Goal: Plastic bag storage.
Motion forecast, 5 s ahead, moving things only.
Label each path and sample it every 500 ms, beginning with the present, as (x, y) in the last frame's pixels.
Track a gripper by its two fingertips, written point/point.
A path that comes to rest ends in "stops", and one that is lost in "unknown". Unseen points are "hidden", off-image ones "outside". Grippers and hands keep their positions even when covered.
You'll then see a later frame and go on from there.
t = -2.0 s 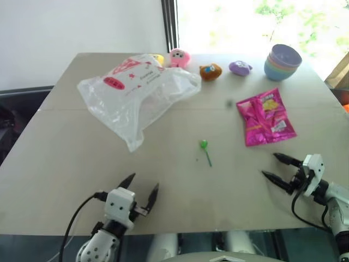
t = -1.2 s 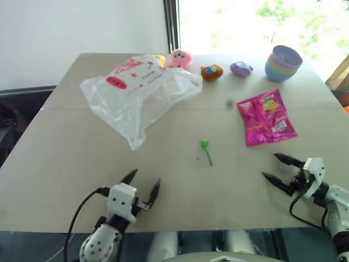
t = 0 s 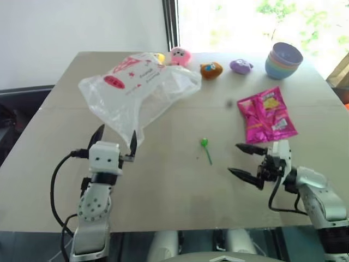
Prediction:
white plastic bag: (136, 94) (136, 92) (134, 91) (134, 91) (136, 91) (145, 101) (147, 104) (145, 104) (142, 104) (148, 104) (159, 102)
green lollipop: (206, 150) (206, 150) (206, 150) (205, 149) (203, 147) (204, 141) (202, 136) (196, 132) (191, 127) (181, 102) (191, 70)
left gripper: (104, 124)/(135, 130) (115, 124)/(141, 130) (115, 126)/(126, 132) (114, 127)/(120, 131) (113, 127)/(119, 128) (148, 133)/(152, 139) (152, 133)/(155, 141) (142, 135)/(146, 140) (133, 136)/(136, 139) (137, 136)/(140, 138) (141, 131)/(144, 134)
right gripper: (227, 168)/(235, 145) (225, 163)/(234, 141) (218, 162)/(227, 139) (209, 157)/(216, 144) (207, 151)/(209, 149) (193, 130)/(196, 128) (185, 121)/(188, 119) (187, 125)/(190, 122) (190, 128)/(192, 126) (184, 108)/(186, 105) (192, 78)/(195, 75)

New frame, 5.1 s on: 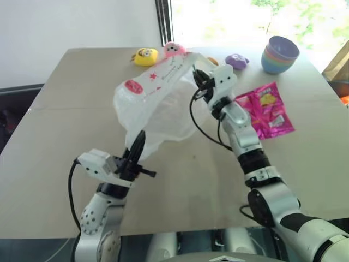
white plastic bag: (161, 102) (171, 101) (174, 100) (175, 100) (177, 100) (176, 100) (176, 101) (171, 99) (161, 95) (155, 96) (153, 99)
green lollipop: (193, 63) (192, 96) (194, 96) (195, 97) (196, 97) (196, 97) (195, 97) (195, 97) hidden hidden hidden
pink snack packet: (263, 113) (264, 113) (265, 113) (264, 112) (263, 108) (290, 64) (243, 95) (204, 124) (193, 104) (187, 101) (189, 107)
left gripper: (142, 130)/(145, 133) (146, 124)/(149, 126) (148, 120)/(152, 123) (149, 119)/(152, 122) (148, 119)/(152, 122) (151, 117)/(155, 119) (156, 119)/(159, 121) (168, 127)/(171, 130) (176, 134)/(179, 136) (172, 132)/(174, 135) (167, 134)/(170, 137)
right gripper: (193, 72)/(196, 69) (214, 93)/(228, 86) (262, 98)/(277, 93) (274, 102)/(280, 100) (274, 101)/(279, 100) (305, 59)/(310, 61) (258, 93)/(263, 93) (207, 110)/(211, 107) (195, 80)/(199, 77) (194, 83)/(199, 80) (205, 110)/(214, 101)

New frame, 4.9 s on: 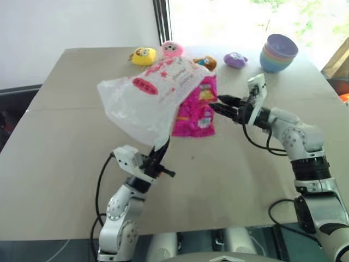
white plastic bag: (154, 99) (151, 99) (151, 100) (148, 104) (149, 104) (157, 101) (179, 94) (201, 85) (190, 76) (190, 77) (186, 77)
green lollipop: hidden hidden hidden hidden hidden hidden hidden (218, 91) (215, 93) (213, 94) (210, 90)
pink snack packet: (190, 107) (183, 105) (177, 107) (177, 113) (176, 113) (183, 114) (185, 119) (183, 123) stops
left gripper: (167, 135)/(170, 138) (167, 133)/(170, 136) (164, 139)/(167, 141) (156, 147)/(158, 150) (156, 145)/(159, 147) (159, 140)/(162, 143) (155, 115)/(158, 117) (142, 80)/(145, 82) (128, 68)/(131, 71) (134, 70)/(136, 73) (133, 71)/(135, 75)
right gripper: (208, 104)/(217, 97) (191, 132)/(200, 117) (179, 96)/(193, 82) (203, 90)/(215, 80) (196, 85)/(208, 80) (214, 76)/(219, 73) (241, 79)/(249, 74) (264, 92)/(280, 83) (210, 143)/(210, 108) (181, 146)/(178, 118) (181, 126)/(181, 119)

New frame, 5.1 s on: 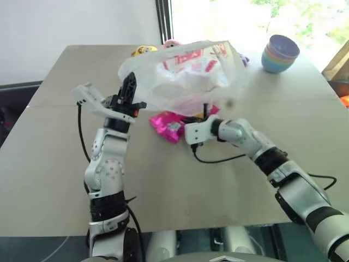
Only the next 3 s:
white plastic bag: (185, 76) (186, 79) (185, 79) (187, 83) (189, 87) (191, 86) (195, 23)
green lollipop: (210, 90) hidden hidden hidden (213, 91) (214, 91) (223, 69)
pink snack packet: (183, 121) (185, 105) (187, 80) (189, 91) (191, 102) (194, 101) (195, 51)
right gripper: (182, 122)/(181, 119) (195, 108)/(197, 100) (195, 90)/(202, 77) (216, 86)/(229, 72) (237, 83)/(256, 66) (250, 95)/(255, 93) outside

